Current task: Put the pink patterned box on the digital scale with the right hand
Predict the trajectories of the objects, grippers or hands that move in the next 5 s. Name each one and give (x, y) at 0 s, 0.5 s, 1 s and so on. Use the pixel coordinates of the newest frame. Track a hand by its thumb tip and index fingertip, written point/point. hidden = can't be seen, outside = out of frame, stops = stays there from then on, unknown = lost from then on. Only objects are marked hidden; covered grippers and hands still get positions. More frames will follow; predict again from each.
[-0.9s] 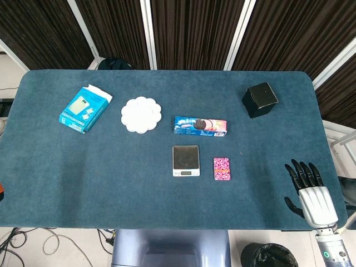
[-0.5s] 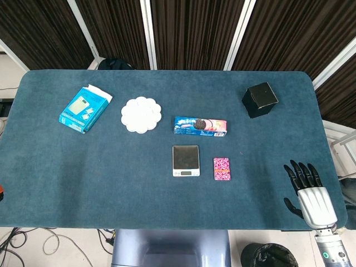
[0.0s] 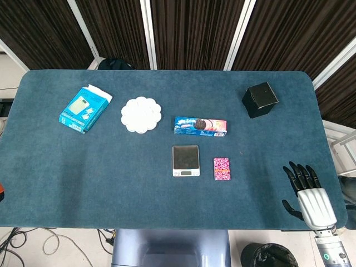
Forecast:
pink patterned box: (222, 169) (222, 169) (222, 169) (222, 169) (222, 169) (218, 167) (199, 158) (186, 159) stops
right robot hand: (284, 200)/(284, 167) (256, 189)/(248, 156) (230, 180)/(219, 149) (227, 181)/(217, 152) (226, 181)/(216, 152) (222, 180)/(213, 149) (204, 171)/(194, 140) (191, 171)/(179, 140) (192, 171)/(180, 140) (193, 172)/(182, 140) (197, 177)/(187, 145)

